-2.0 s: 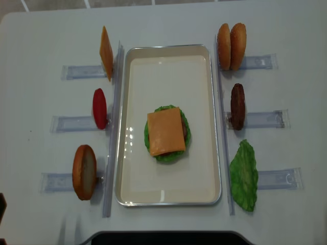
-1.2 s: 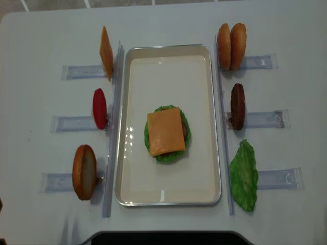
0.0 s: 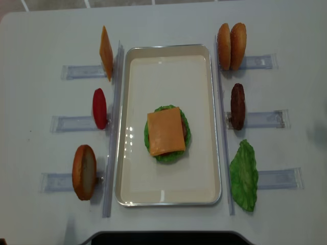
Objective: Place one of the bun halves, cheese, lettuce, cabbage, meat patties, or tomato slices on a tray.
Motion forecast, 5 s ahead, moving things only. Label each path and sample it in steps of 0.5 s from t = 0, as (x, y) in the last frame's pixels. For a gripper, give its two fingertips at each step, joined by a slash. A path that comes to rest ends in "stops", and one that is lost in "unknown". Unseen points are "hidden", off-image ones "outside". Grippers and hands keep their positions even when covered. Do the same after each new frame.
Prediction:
sesame top bun: (224, 46) (224, 46) (224, 46) (224, 46) (224, 46) (224, 46) (225, 46) (225, 47) (214, 43) (209, 59) (199, 85)
black robot gripper: outside (299, 37)/(326, 32) (258, 33)/(291, 29) (217, 35)/(247, 30) (209, 40)/(237, 35) (213, 48)/(239, 44) (211, 51)/(235, 47) (219, 53)/(231, 51) (209, 46)/(222, 43) (203, 62)/(216, 59) (194, 88)/(206, 85)

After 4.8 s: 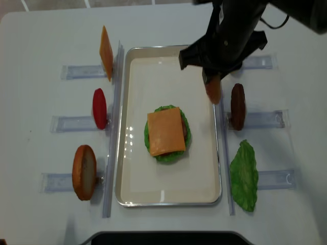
sesame top bun: (212, 80) (186, 90) (159, 100) (143, 104) (148, 113) (155, 122) (158, 117) (157, 119) (158, 123) (159, 126) (160, 127)
black robot gripper: (206, 84)/(219, 80) (180, 93)/(191, 92) (155, 102)/(164, 104) (140, 105)/(147, 108) (145, 113)/(152, 116) (152, 122)/(160, 124) (156, 117)/(163, 120) (154, 119)/(162, 122) (156, 123)/(163, 125) (156, 127)/(164, 129) (158, 129)/(167, 131)

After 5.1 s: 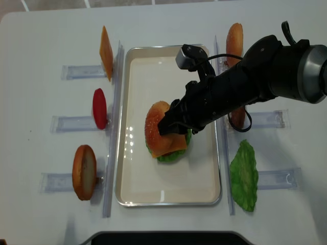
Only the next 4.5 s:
black robot gripper: (159, 129)/(168, 131) (166, 116)/(176, 118) (177, 91)/(186, 93) (205, 80)/(215, 80) (230, 68)/(244, 67) (263, 55)/(283, 54) outside outside outside outside

